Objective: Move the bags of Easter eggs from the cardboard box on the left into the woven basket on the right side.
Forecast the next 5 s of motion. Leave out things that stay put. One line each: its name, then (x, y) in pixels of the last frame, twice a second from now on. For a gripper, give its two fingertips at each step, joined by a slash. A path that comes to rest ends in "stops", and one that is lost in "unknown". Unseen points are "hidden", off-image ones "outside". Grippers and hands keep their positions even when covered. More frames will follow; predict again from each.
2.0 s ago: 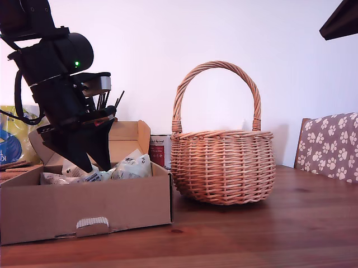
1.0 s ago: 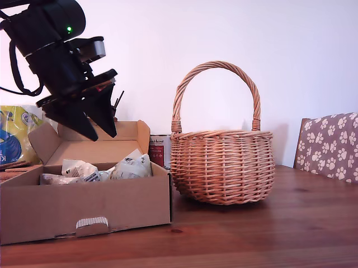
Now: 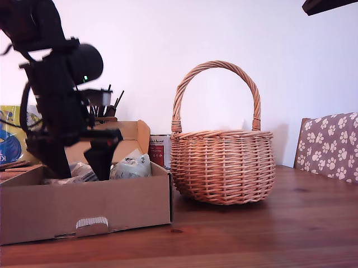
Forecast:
white bag of Easter eggs: (77, 180) (77, 183) (91, 157) (114, 112) (172, 55) (221, 65) (220, 116) (220, 144) (220, 150) stops
robot's left gripper: (67, 179)/(103, 184) (72, 188)/(100, 192) (80, 187)/(89, 189) (92, 102)/(98, 101) (178, 55)/(182, 50) (236, 73)/(242, 72) (221, 104)/(229, 104) (208, 115)/(241, 119) (200, 73)/(209, 73) (150, 74)/(151, 74) (125, 92)/(129, 92)
robot's right gripper: (303, 12)/(304, 12) (303, 11)/(303, 11) (304, 13)/(305, 14) (304, 13)/(305, 14) (306, 14)/(306, 15) outside outside outside outside outside (321, 5)/(321, 5)

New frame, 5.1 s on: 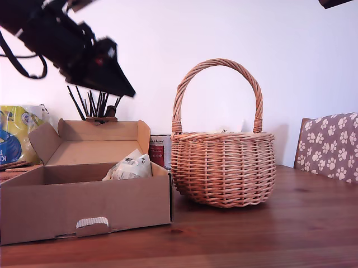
white bag of Easter eggs: (130, 174) (130, 174) (129, 175) (128, 168) (127, 147) (119, 94) (205, 35) (230, 78) (219, 94) (217, 125) (217, 126)
cardboard box: (87, 184) (87, 184) (87, 184) (91, 185) (101, 186) stops
robot's left gripper: (121, 95)/(132, 95) (121, 151)/(146, 157) (118, 177)/(144, 186) (126, 180)/(133, 182) (121, 147)/(125, 149) (113, 91)/(117, 92) (193, 39)/(197, 36) (226, 79)/(232, 78) (215, 94)/(221, 95) (198, 97)/(225, 102) (178, 54)/(181, 54)
robot's right gripper: (321, 5)/(321, 5) (321, 5)/(321, 5) (321, 4)/(321, 5) (321, 4)/(321, 5) (321, 5)/(321, 5) (321, 3)/(322, 3) outside outside outside outside outside

